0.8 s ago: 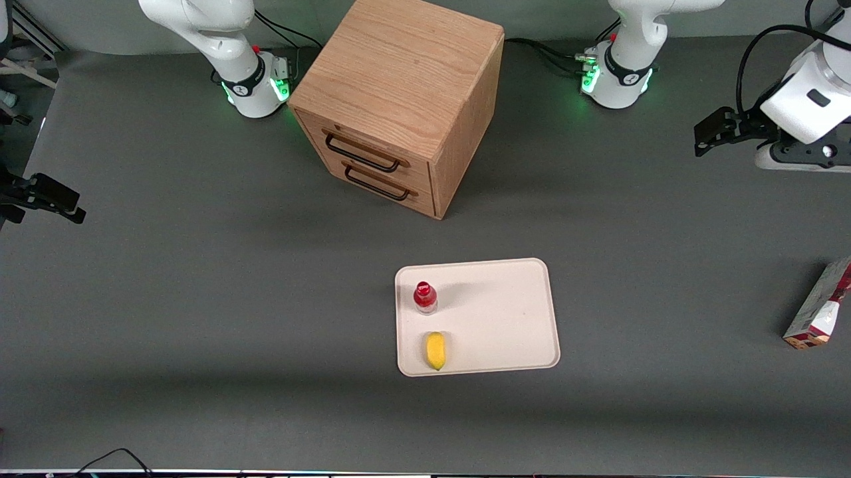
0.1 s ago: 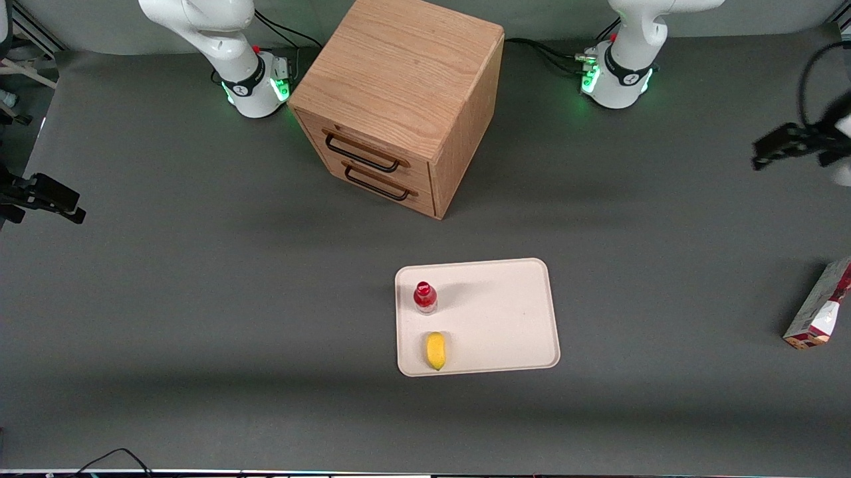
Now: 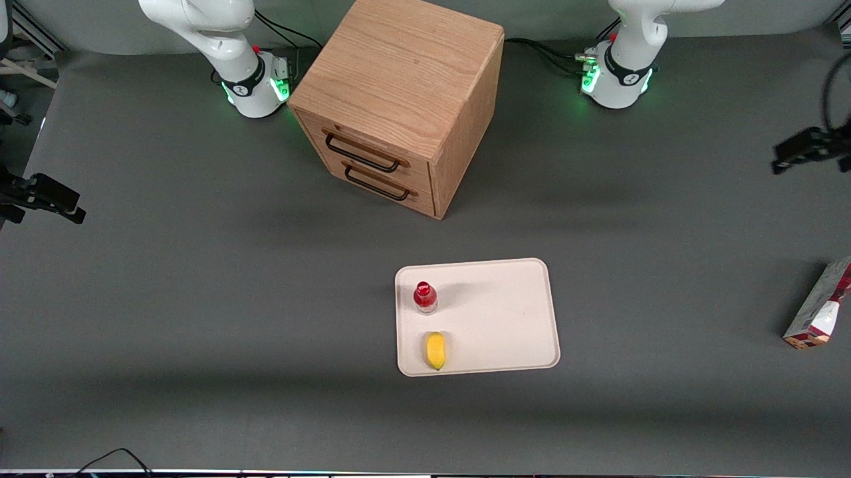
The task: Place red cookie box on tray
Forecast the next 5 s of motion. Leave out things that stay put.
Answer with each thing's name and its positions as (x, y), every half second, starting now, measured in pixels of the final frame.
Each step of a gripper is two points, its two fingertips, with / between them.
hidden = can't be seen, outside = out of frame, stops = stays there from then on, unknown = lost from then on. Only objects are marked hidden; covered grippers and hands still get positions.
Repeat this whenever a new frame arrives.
red cookie box: (822, 304) (822, 304) (822, 304) (822, 304) (822, 304) (830, 301) (844, 295) (816, 269) (703, 254) (596, 284) (552, 306)
gripper: (776, 171)/(838, 168) outside (820, 261)/outside (820, 274)/outside (811, 286)/(840, 304) (824, 301)/(825, 302) (850, 296)/outside (812, 271)/(814, 271) (692, 247)/(695, 247) (590, 286)/(591, 286) (544, 305)/(546, 305)

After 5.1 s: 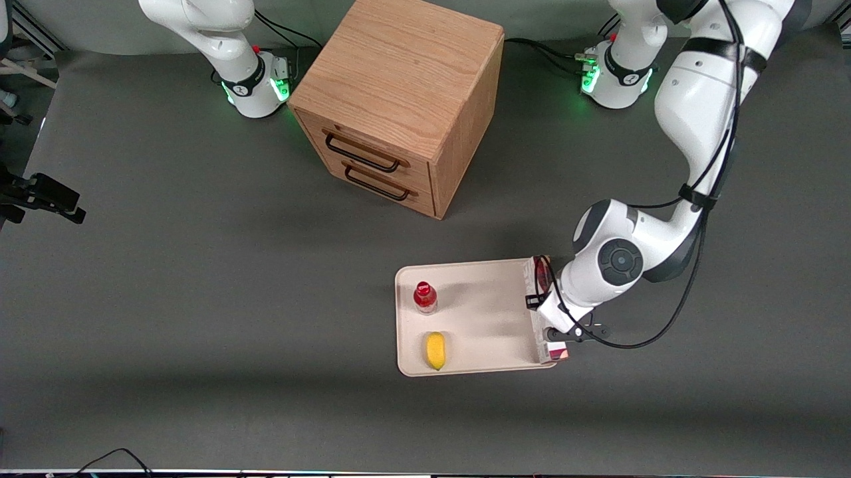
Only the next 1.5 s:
gripper: (541, 308)/(543, 308) (532, 312)/(555, 311) (597, 286)/(641, 283) (698, 187)/(754, 186)

